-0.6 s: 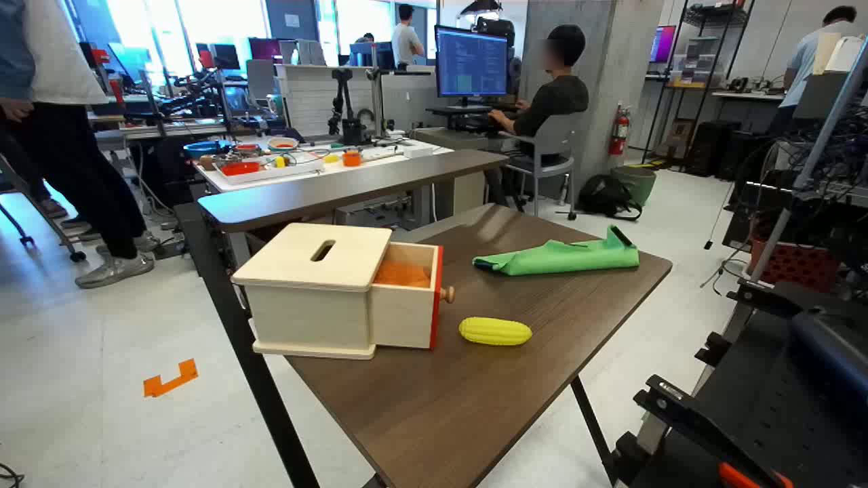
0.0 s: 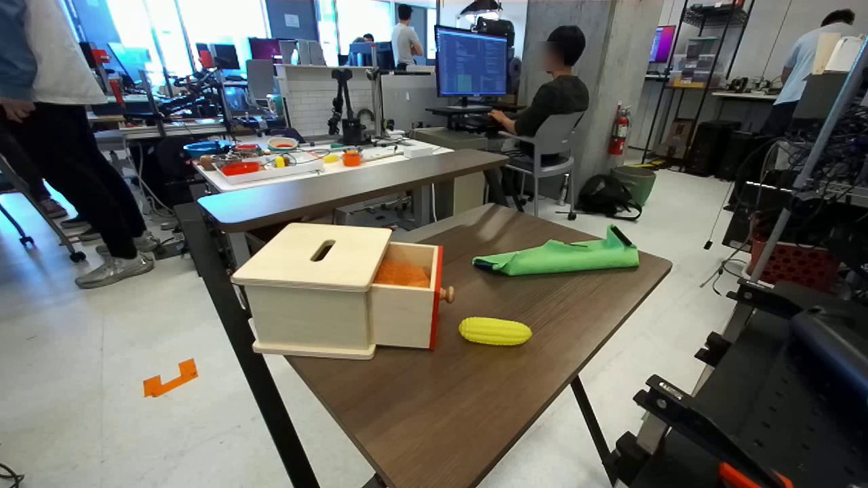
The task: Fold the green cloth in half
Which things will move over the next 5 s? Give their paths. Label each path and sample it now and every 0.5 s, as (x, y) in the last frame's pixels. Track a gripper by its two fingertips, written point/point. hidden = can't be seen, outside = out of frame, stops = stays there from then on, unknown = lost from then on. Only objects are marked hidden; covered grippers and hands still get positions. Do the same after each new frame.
gripper: outside (714, 47)/(668, 41) (691, 138)/(649, 141) (691, 189)/(653, 196) (694, 222)/(657, 230) (679, 244)/(642, 252) (657, 247)/(628, 253) (641, 248)/(634, 250) (640, 250)/(639, 250) (643, 240)/(627, 242) (643, 229)/(606, 228)

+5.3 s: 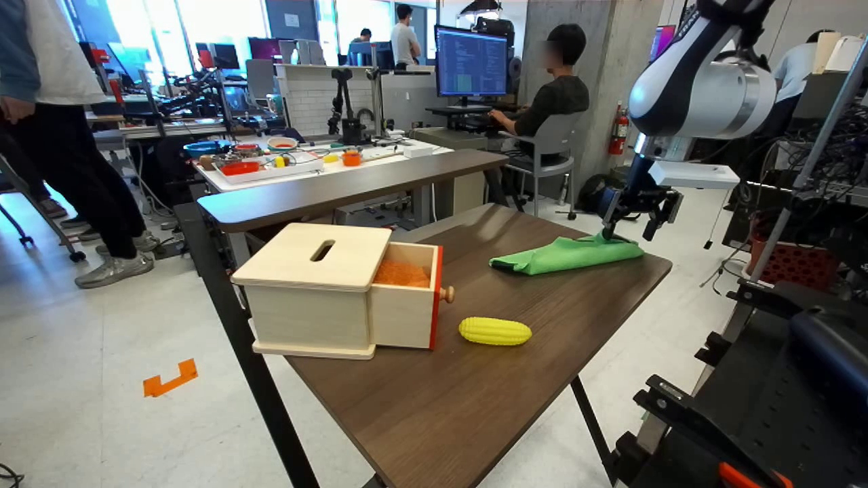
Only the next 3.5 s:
green cloth: (570, 253) (580, 251) (580, 243) (579, 235) (560, 230) (550, 248) (553, 261) (563, 257)
gripper: (646, 239)/(608, 239) (640, 251)/(622, 252) (632, 248)/(627, 248) (613, 209)/(608, 209) (568, 196)/(563, 196) (545, 231)/(540, 231) (562, 276)/(558, 277) (575, 264)/(556, 268)

